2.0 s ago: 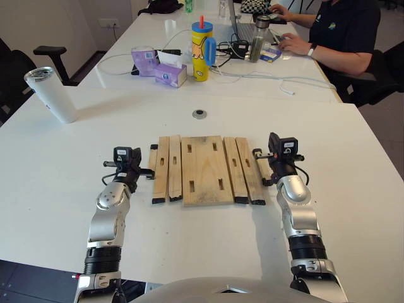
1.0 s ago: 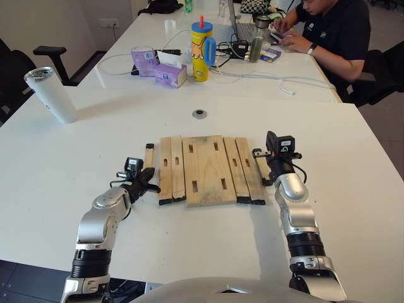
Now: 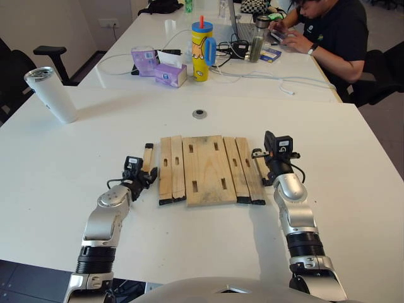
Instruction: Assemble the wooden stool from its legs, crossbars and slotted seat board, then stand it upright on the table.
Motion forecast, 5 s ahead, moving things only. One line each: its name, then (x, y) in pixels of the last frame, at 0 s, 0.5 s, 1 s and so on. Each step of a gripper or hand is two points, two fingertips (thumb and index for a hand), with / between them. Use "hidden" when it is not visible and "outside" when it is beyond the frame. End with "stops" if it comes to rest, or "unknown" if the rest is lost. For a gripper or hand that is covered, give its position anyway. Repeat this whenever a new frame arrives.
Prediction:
short wooden crossbar: (146, 161) (147, 160) (146, 146) (172, 121) (195, 117) (197, 116) (205, 121) (206, 121) (207, 124) (208, 122) (224, 130)
left gripper: (138, 165)/(157, 167) (140, 164)/(152, 165) (139, 151)/(150, 152) (162, 128)/(176, 130) (185, 124)/(197, 128) (188, 122)/(200, 128) (196, 124)/(207, 131) (197, 124)/(208, 131) (199, 128)/(208, 134) (197, 128)/(209, 135) (187, 134)/(202, 144)
right gripper: (266, 131)/(270, 131) (266, 129)/(270, 129) (262, 123)/(266, 123) (225, 124)/(227, 121) (211, 115)/(210, 110) (211, 114)/(209, 108) (210, 112)/(208, 105) (211, 112)/(210, 107) (211, 109)/(210, 104) (214, 109)/(212, 104) (228, 117)/(229, 112)

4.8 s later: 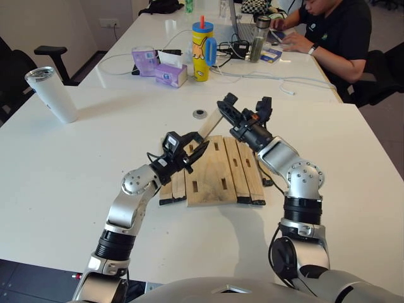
short wooden crossbar: (214, 119) (240, 147) (244, 146) (248, 145) (252, 143) (257, 139) (259, 140) (261, 142) (265, 145) (270, 149) (272, 151)
short wooden crossbar: (261, 167) (261, 167) (261, 167) hidden hidden (271, 166) hidden hidden hidden hidden hidden
slotted wooden leg: (236, 169) (236, 169) (236, 169) (243, 166) (247, 163) (248, 162) (250, 162) (252, 163) (257, 165) (261, 168) (264, 169)
slotted wooden leg: (250, 170) (250, 170) (250, 170) (256, 169) (261, 167) (261, 167) (263, 167) (265, 167) (269, 167) (274, 167) (276, 167)
left gripper: (196, 132)/(209, 141) (174, 136)/(191, 148) (172, 136)/(191, 147) (172, 135)/(190, 146) (171, 134)/(189, 145) (170, 133)/(189, 142) (170, 132)/(189, 141) (170, 131)/(189, 141) (169, 134)/(187, 144) (167, 137)/(185, 147) (166, 138)/(184, 148)
right gripper: (219, 106)/(218, 101) (241, 133)/(247, 128) (245, 131)/(251, 128) (246, 131)/(253, 127) (249, 129)/(255, 126) (258, 124)/(264, 120) (260, 124)/(267, 121) (262, 127)/(269, 125) (264, 138)/(272, 137) (265, 149)/(275, 148) (269, 135)/(280, 135)

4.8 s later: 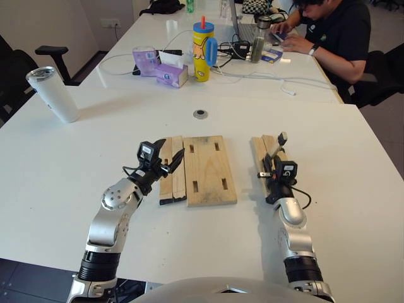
short wooden crossbar: (273, 151) (270, 151) (268, 151) (268, 152) (268, 151) (267, 151) (265, 151) (263, 151) (262, 145) (261, 135) (259, 125)
slotted wooden leg: (264, 169) (264, 169) (264, 169) (264, 169) (264, 169) (264, 169) (261, 169) (260, 169) (258, 161) (254, 148) (250, 135)
left gripper: (166, 139)/(184, 148) (166, 138)/(184, 147) (165, 136)/(184, 145) (165, 137)/(184, 145) (165, 136)/(184, 144) (161, 138)/(182, 144) (160, 139)/(182, 143) (161, 140)/(182, 144) (162, 138)/(182, 142) (163, 136)/(183, 139) (164, 133)/(184, 135)
right gripper: (266, 155)/(276, 155) (272, 105)/(284, 104) (278, 56)/(292, 54) (272, 88)/(283, 85) (306, 42)/(321, 38) (290, 135)/(298, 132) (262, 168)/(272, 164) (252, 175)/(267, 166) (248, 166)/(266, 155) (245, 153)/(261, 144) (241, 139)/(257, 132)

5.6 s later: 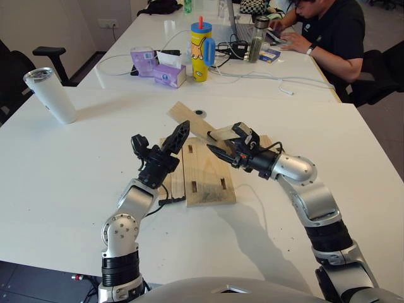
short wooden crossbar: (226, 133) (220, 136) (218, 138) (214, 138) (195, 127) (172, 116) (173, 119) (176, 126) (173, 127) (172, 129) (189, 133)
slotted wooden seat board: (207, 169) (207, 169) (207, 169) (207, 169) (207, 169) (205, 165) (203, 156) (205, 150) stops
slotted wooden leg: (210, 135) (204, 138) (202, 141) (197, 144) (180, 136) (159, 127) (160, 130) (160, 136) (156, 136) (154, 137) (167, 134)
left gripper: (184, 126)/(189, 121) (182, 120)/(186, 114) (180, 120)/(184, 114) (172, 123)/(175, 119) (153, 117)/(156, 113) (127, 111)/(131, 106) (130, 112)/(134, 108) (133, 116)/(138, 113) (130, 116)/(135, 113) (128, 117)/(134, 115) (143, 111)/(155, 109)
right gripper: (206, 145)/(222, 136) (201, 149)/(218, 140) (200, 152)/(217, 143) (201, 154)/(216, 142) (215, 169)/(225, 152) (221, 194)/(224, 176) (208, 187)/(213, 171) (206, 180)/(213, 165) stops
hand on the right: (285, 39)/(280, 35) (285, 39)/(280, 36) (285, 39)/(280, 36) (285, 39)/(280, 36) (285, 39)/(280, 36) (284, 39)/(280, 36) (284, 39)/(279, 36) (285, 39)/(281, 36) (286, 39)/(282, 37) (288, 39)/(284, 42) (288, 41)/(284, 44)

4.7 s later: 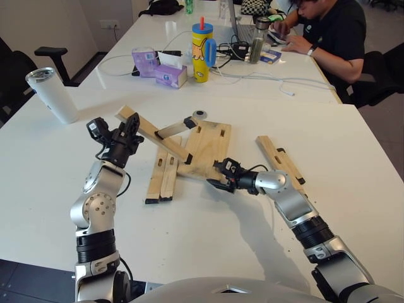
short wooden crossbar: (174, 129) (199, 135) (201, 137) (201, 137) (203, 139) (204, 140) stops
slotted wooden leg: (158, 169) (158, 170) (158, 169) (158, 169) (158, 169) (158, 169) (157, 168) (156, 166) (154, 164) (146, 155) (136, 145)
slotted wooden leg: (156, 136) (174, 133) (175, 134) (176, 134) stops
left gripper: (129, 115)/(137, 113) (153, 108)/(167, 106) (153, 97)/(169, 97) (134, 75)/(149, 68) (128, 95)/(143, 90) (122, 115)/(136, 112) (125, 133)/(139, 132) (133, 151)/(148, 152) (141, 168)/(156, 172) (135, 164)/(149, 168) (124, 156)/(138, 157)
hand on the right: (288, 40)/(283, 43) (288, 42)/(284, 45) (287, 38)/(282, 39) (286, 36)/(281, 34) (287, 35)/(280, 37) (288, 34)/(280, 40) (288, 35)/(281, 42) (288, 37)/(282, 43) stops

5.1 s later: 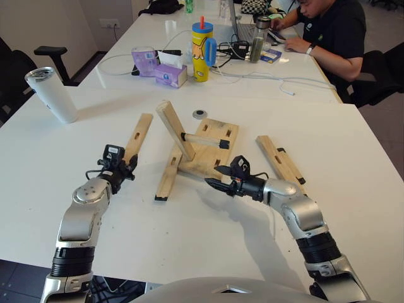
short wooden crossbar: (205, 141) (205, 140) (205, 140) (205, 140) (205, 140) (205, 140) (205, 140) (217, 142) (241, 145) stops
slotted wooden leg: (134, 143) (100, 63) (141, 24) (195, 39) (219, 64) (220, 67) (248, 58) (276, 70) (269, 125) (278, 130) (275, 134)
slotted wooden seat board: (210, 149) (210, 149) (209, 149) (209, 149) (209, 149) (209, 149) (209, 149) (213, 150) (222, 151) stops
slotted wooden leg: (179, 136) (179, 135) (178, 135) (178, 135) (178, 135) (178, 135) (178, 135) (190, 138) (213, 146) (209, 148) (208, 148)
left gripper: (122, 154)/(136, 155) (88, 89)/(109, 89) (119, 54)/(145, 62) (163, 64)/(186, 80) (184, 82)/(202, 102) (177, 77)/(200, 101) (146, 81)/(172, 96) (139, 104)/(162, 109) (182, 114)/(204, 125) (164, 114)/(188, 119) (157, 106)/(181, 111)
right gripper: (205, 179)/(214, 168) (226, 105)/(232, 100) (253, 28)/(260, 7) (230, 17)/(233, 0) (225, 17)/(228, 2) (229, 26)/(227, 14) (263, 24)/(263, 13) (294, 46)/(294, 36) (278, 104)/(274, 97) (289, 108)/(285, 102) (284, 113)/(280, 107)

